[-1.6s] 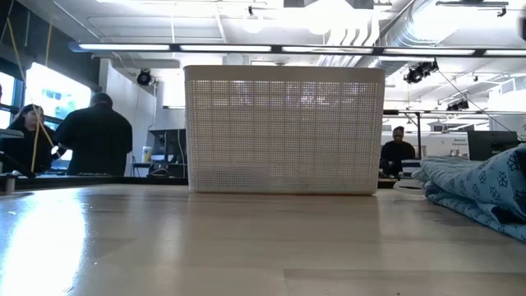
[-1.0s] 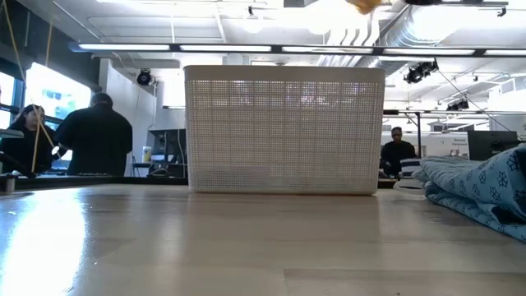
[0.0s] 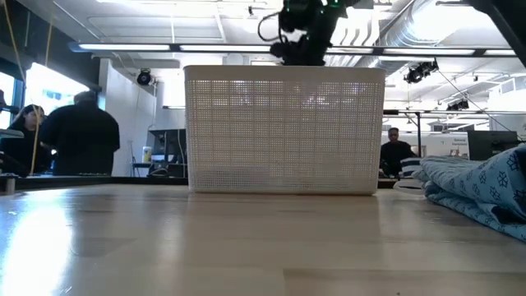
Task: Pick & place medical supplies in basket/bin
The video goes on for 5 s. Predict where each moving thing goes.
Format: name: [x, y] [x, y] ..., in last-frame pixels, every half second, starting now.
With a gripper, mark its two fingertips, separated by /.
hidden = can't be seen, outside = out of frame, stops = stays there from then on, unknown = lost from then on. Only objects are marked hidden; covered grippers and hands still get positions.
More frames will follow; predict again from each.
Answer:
white perforated basket: [284, 130] [288, 130] [293, 130] [297, 130] [301, 130] [302, 130] [302, 130] [302, 130] [298, 130] [291, 130] [284, 130]
robot's left gripper: outside outside [215, 1]/outside [220, 4]/outside [220, 3]/outside [221, 2]/outside outside outside outside outside outside
robot's right gripper: [287, 96]/[299, 101] [305, 126]/[317, 129] [310, 146]/[322, 148] [315, 157]/[328, 158] [323, 166]/[335, 166] [321, 165]/[336, 165] [315, 122]/[330, 126] [345, 67]/[363, 71] [372, 98]/[392, 99] [356, 102]/[373, 106] [371, 73]/[386, 80]

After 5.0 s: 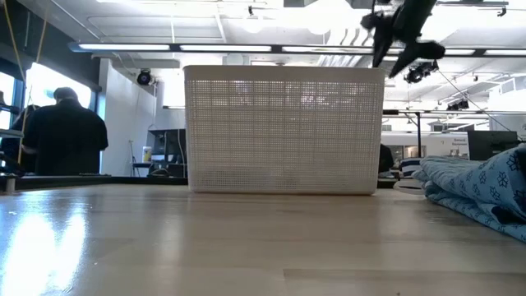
robot's left gripper: outside outside outside [229, 27]/[243, 15] [199, 91]/[207, 96] [209, 90]/[219, 90] [226, 36]/[240, 20] outside outside outside outside
robot's right gripper: [371, 73]/[386, 80] [367, 13]/[380, 33] [328, 47]/[341, 66] [335, 77]/[349, 91] [335, 86]/[346, 97] [342, 91]/[354, 102] [348, 69]/[356, 84] [362, 18]/[366, 38] outside/[379, 13] outside/[404, 1] outside

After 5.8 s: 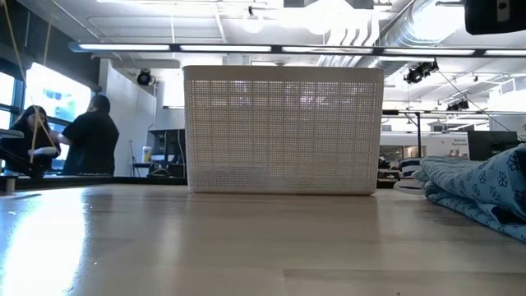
brown vitamin bottle with yellow label and cap: hidden [104, 126] [207, 140] [269, 149] [269, 149] [269, 149] [269, 148] [268, 148] [268, 149] [268, 149] [263, 98]
robot's left gripper: outside [117, 61]/[108, 37] [250, 106]/[265, 95] [252, 108]/[277, 85] [221, 49]/[240, 17] [195, 4]/outside outside outside outside stops
robot's right gripper: outside outside outside/[391, 6] outside/[364, 4] outside/[328, 19] [259, 39]/[270, 62] [251, 85]/[264, 99] [250, 84]/[262, 99] [255, 90]/[267, 103] [249, 102]/[262, 111] [253, 101]/[262, 109]

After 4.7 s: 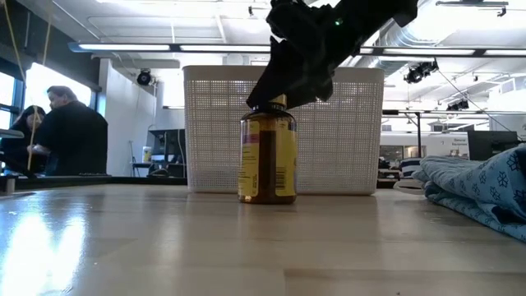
brown vitamin bottle with yellow label and cap: [268, 149] [260, 65] [269, 35] [290, 85] [293, 121] [300, 139] [301, 145] [300, 145] stops
robot's right gripper: [250, 103]/[262, 112] [254, 62]/[264, 75] outside [279, 62]/[291, 68] [285, 106]/[297, 111] [287, 123]/[298, 127] [284, 129]/[293, 132] [286, 132]/[295, 133] [287, 133]/[297, 134] [284, 140]/[295, 141] [280, 131]/[290, 133]

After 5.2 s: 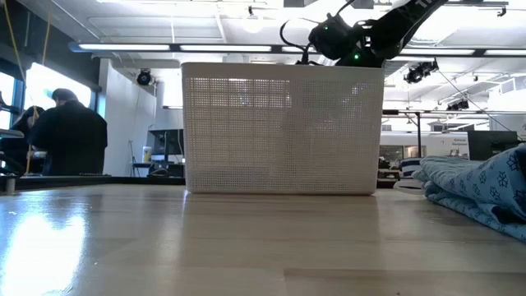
brown vitamin bottle with yellow label and cap: [296, 144] [296, 151] [296, 154] [296, 154] [295, 154] stops
robot's left gripper: outside outside outside outside outside outside outside outside outside outside [169, 8]/[169, 4]
robot's right gripper: [282, 133]/[292, 134] [286, 115]/[298, 116] [294, 66]/[307, 76] [279, 6]/[290, 33] [227, 12]/[244, 46] [196, 65]/[218, 87] [199, 75]/[219, 94] [191, 65]/[210, 89] outside [348, 16]/[348, 20] [401, 57]/[401, 58]

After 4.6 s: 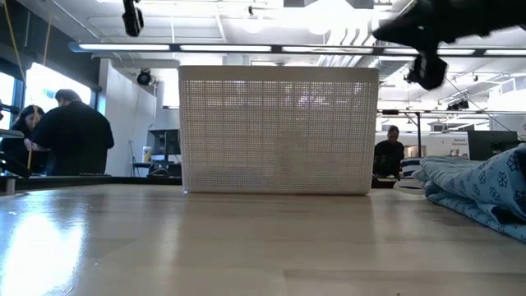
robot's left gripper: outside [165, 14]/[165, 11] [161, 46]/[161, 43] [158, 70]/[158, 67] [152, 67]/[152, 57] [140, 122]/[142, 112] [150, 99]/[148, 96] [149, 102]/[147, 99] [145, 104]/[144, 102] [142, 75]/[141, 68] [141, 67]/[140, 59]
robot's right gripper: [370, 33]/[370, 34] [406, 70]/[406, 70] [411, 72]/[411, 72] [411, 72]/[411, 73] [413, 70]/[412, 71] [415, 71]/[415, 71] [415, 65]/[415, 66] [415, 64]/[415, 65] [415, 67]/[415, 67] [418, 69]/[418, 69] [421, 66]/[421, 67]

